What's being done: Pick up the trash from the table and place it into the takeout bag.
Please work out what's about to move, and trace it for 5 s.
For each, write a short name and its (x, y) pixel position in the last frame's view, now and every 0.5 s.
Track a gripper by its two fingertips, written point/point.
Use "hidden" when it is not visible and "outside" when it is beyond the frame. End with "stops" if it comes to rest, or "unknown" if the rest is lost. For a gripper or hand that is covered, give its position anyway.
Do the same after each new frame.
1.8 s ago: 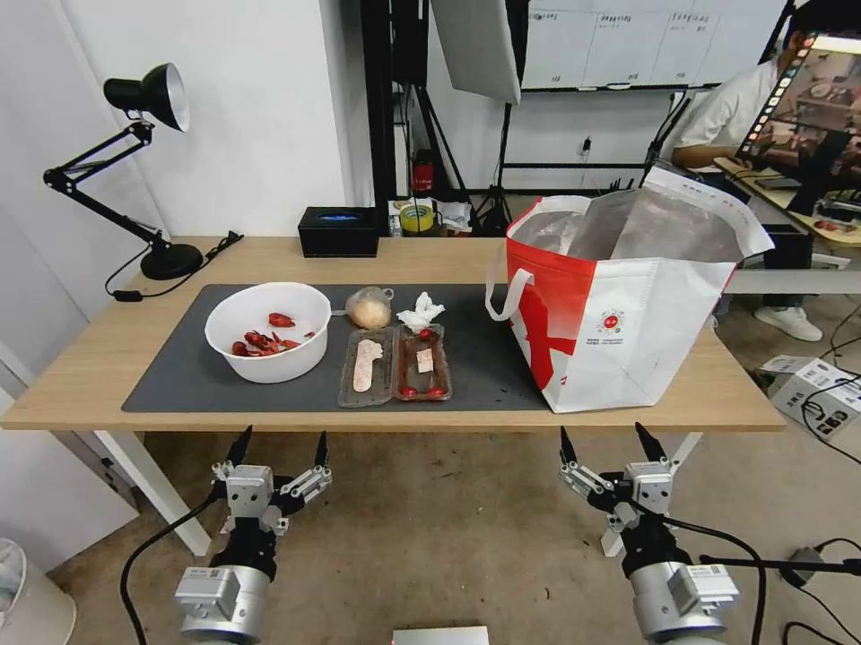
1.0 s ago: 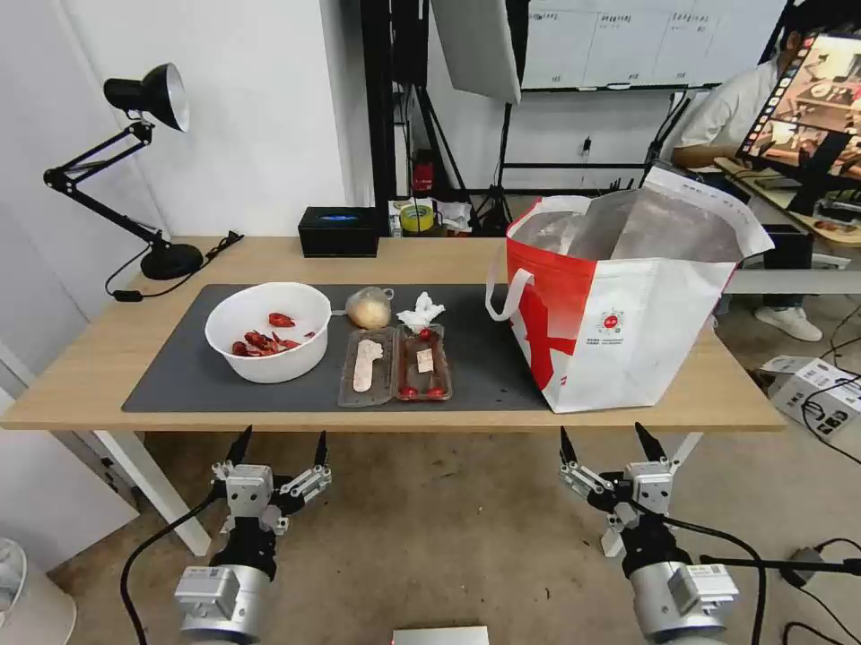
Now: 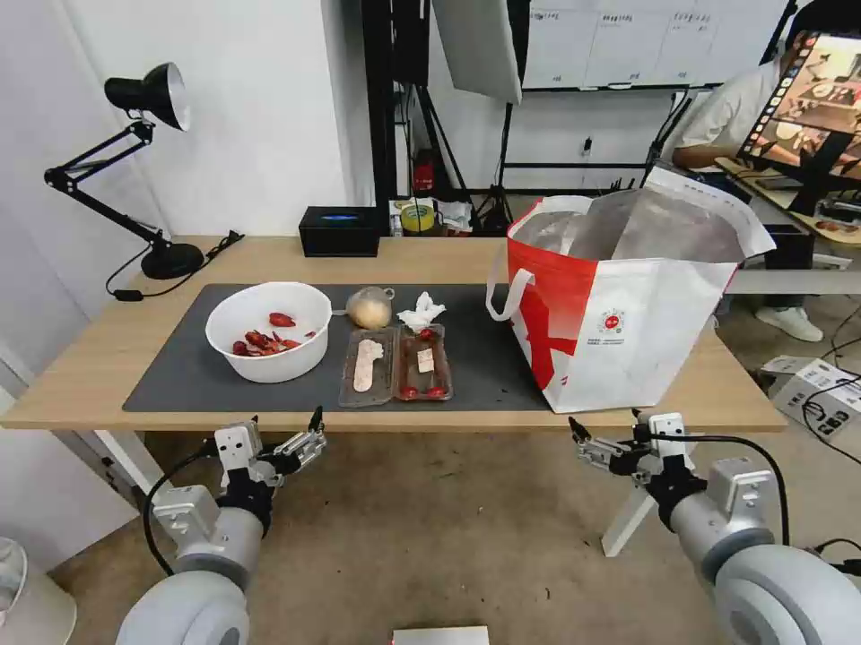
clear plastic clamshell container: (396, 366) (394, 366) (394, 366) (394, 366) (394, 366) (394, 366) (394, 366) (394, 365) (393, 360) (404, 356) (415, 354)
robot's left gripper: (257, 420)/(320, 408) (261, 421)/(323, 409) (298, 429)/(348, 403) (358, 420)/(387, 380) (369, 413)/(395, 373) (380, 411)/(406, 371) (387, 414)/(411, 374) (388, 407)/(412, 366) (384, 398)/(406, 358) (375, 385)/(396, 344) (392, 367)/(414, 327)
robot's right gripper: (636, 414)/(571, 422) (627, 411)/(564, 418) (616, 401)/(555, 405) (589, 398)/(530, 407) (579, 403)/(521, 413) (579, 408)/(521, 417) (579, 413)/(522, 421) (579, 419)/(522, 427) (578, 424)/(521, 431) (576, 429)/(519, 436) (585, 434)/(527, 440)

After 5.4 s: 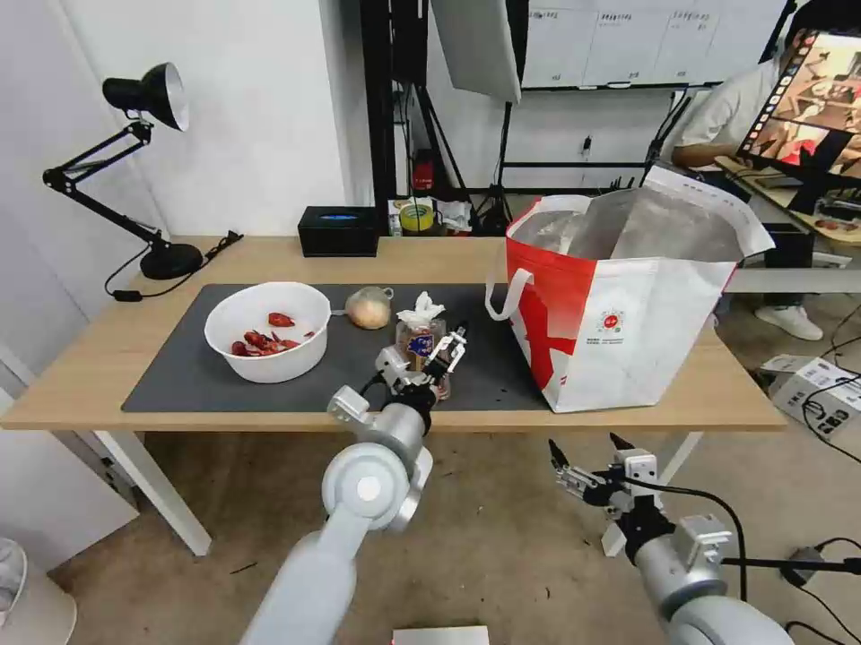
robot's left gripper: (438, 360)/(465, 322) (399, 351)/(444, 334) (390, 326)/(421, 344) (425, 352)/(429, 357) (433, 371)/(433, 371) (445, 375)/(445, 375) (437, 373)/(437, 373) (432, 374)/(432, 374) stops
robot's right gripper: (612, 438)/(550, 444) (611, 434)/(549, 439) (583, 421)/(524, 427) (572, 423)/(515, 429) (552, 410)/(500, 412) (549, 379)/(510, 368) (535, 375)/(501, 359) (519, 367)/(486, 348) (495, 352)/(460, 332) (472, 351)/(435, 330) (461, 354)/(422, 336)

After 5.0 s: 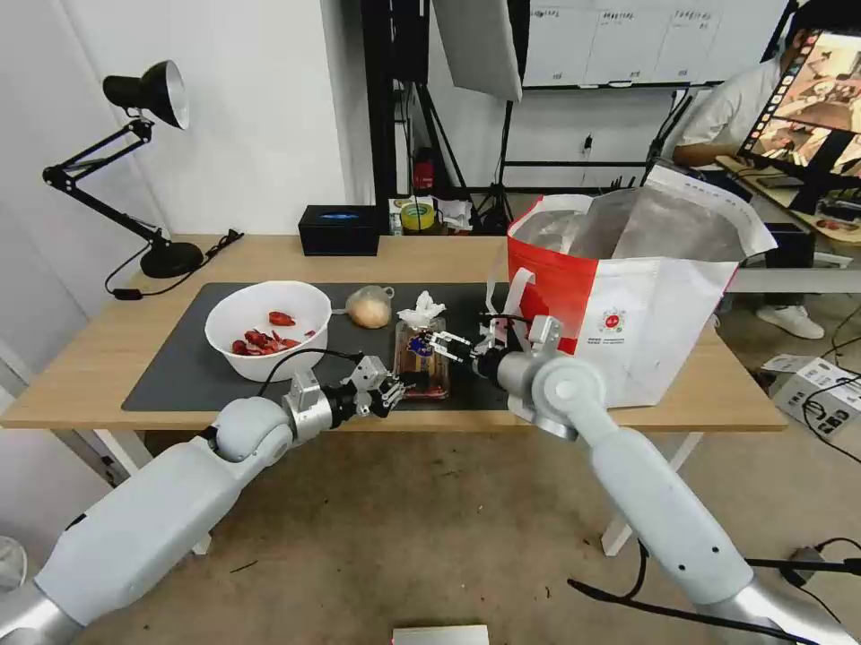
clear plastic clamshell container: (421, 359) (421, 359) (421, 359) (417, 359) (412, 360) (409, 358) (407, 354) (422, 308) (449, 235) (578, 181) (626, 177)
robot's left gripper: (427, 375)/(427, 375) (427, 375)/(428, 375) (425, 374)/(425, 374) (423, 372)/(423, 372) (419, 367)/(419, 367) (402, 369)/(402, 369) (365, 382)/(365, 382) (321, 381)/(321, 381) (265, 389)/(291, 400) (218, 402)/(272, 419) (242, 407)/(295, 424)
robot's right gripper: (461, 354)/(422, 336) (446, 354)/(406, 338) (434, 359)/(394, 344) (425, 361)/(391, 348) (414, 364)/(402, 359) (415, 354)/(414, 354) (405, 346)/(405, 346) (410, 316)/(410, 316) (455, 225)/(455, 224) (582, 173)/(581, 172) (644, 172)/(644, 172)

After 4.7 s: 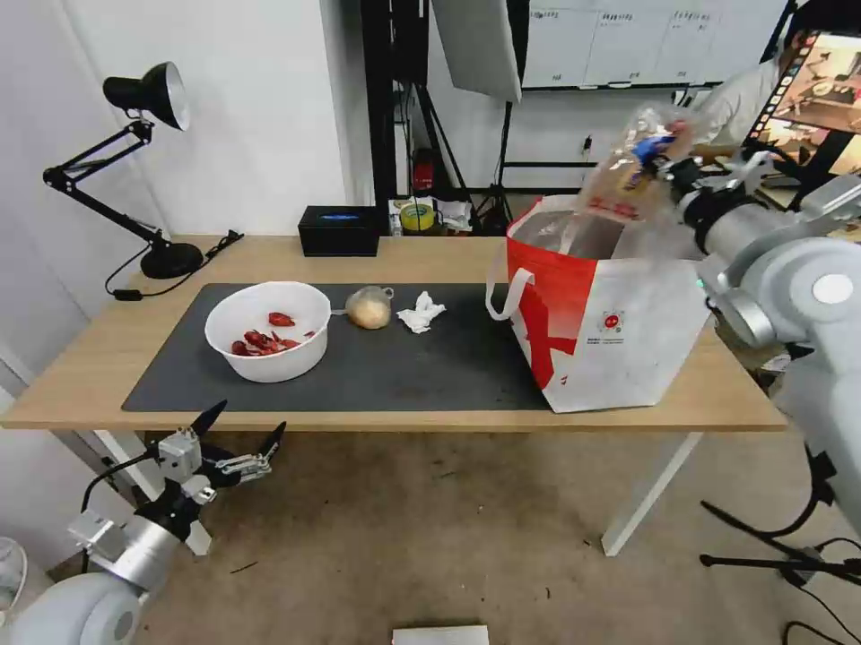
clear plastic clamshell container: (638, 164) (618, 185) (588, 204) (568, 250) hidden hidden hidden hidden hidden hidden hidden
robot's left gripper: (229, 403)/(283, 421) (246, 407)/(299, 425) (252, 403)/(304, 421) (255, 399)/(307, 418) (250, 393)/(303, 412) (228, 387)/(284, 404) (222, 392)/(280, 406) (197, 396)/(260, 403) (171, 430)/(236, 430) (169, 436)/(235, 434) (165, 437)/(231, 435)
robot's right gripper: (649, 158)/(649, 158) (621, 178)/(621, 177) (602, 201)/(595, 194) (606, 221)/(580, 191) (597, 214)/(560, 180) (555, 231)/(501, 234) (558, 243)/(495, 272) (562, 327)/(501, 347) (601, 393)/(537, 400) (603, 402)/(539, 409) (597, 410)/(535, 418)

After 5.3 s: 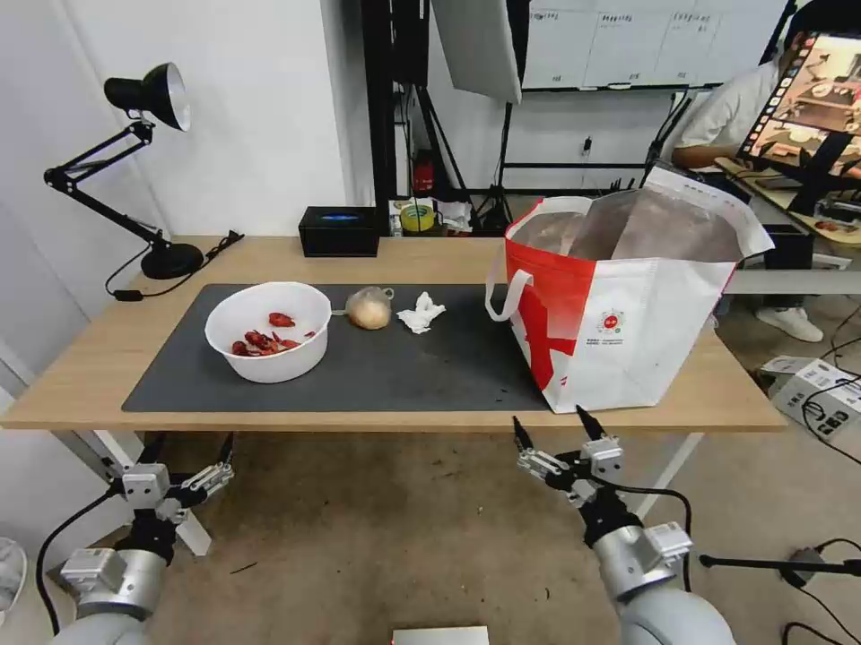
crumpled white tissue: (421, 313) (421, 313) (421, 313) (421, 313) (421, 313) (421, 313) (420, 312) (420, 312) (452, 262) (485, 211) (518, 161)
robot's left gripper: (165, 435)/(231, 434) (169, 428)/(236, 428) (166, 421)/(234, 420) (171, 422)/(238, 422) (171, 421)/(237, 422) (174, 424)/(240, 425) (175, 425)/(241, 426) (177, 426)/(243, 427) (179, 427)/(244, 429) stops
robot's right gripper: (578, 410)/(517, 421) (516, 370)/(461, 396) (453, 323)/(403, 347) (441, 302)/(394, 312) (450, 296)/(406, 305) (444, 309)/(401, 320) (441, 316)/(397, 326) (427, 321)/(404, 325) (420, 314)/(420, 314) (424, 268)/(423, 268) (516, 179)/(516, 179)

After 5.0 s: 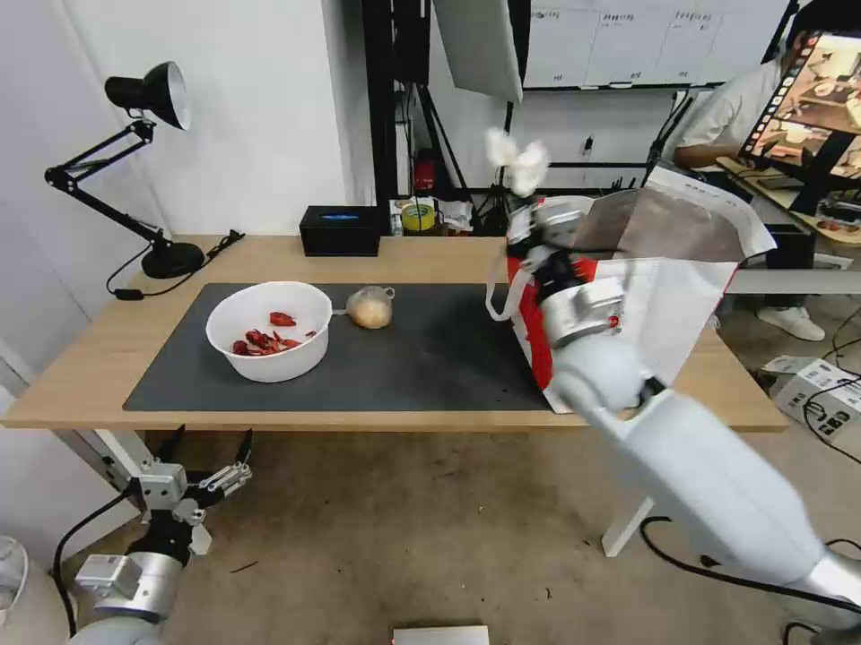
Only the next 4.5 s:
robot's right gripper: (516, 179)/(516, 179) (602, 173)/(599, 173) (623, 190)/(582, 190) (597, 197)/(531, 200) (527, 273)/(470, 297) (562, 346)/(505, 369) (581, 430)/(523, 443) (576, 439)/(518, 450) (537, 399)/(480, 416) (477, 323)/(427, 345)

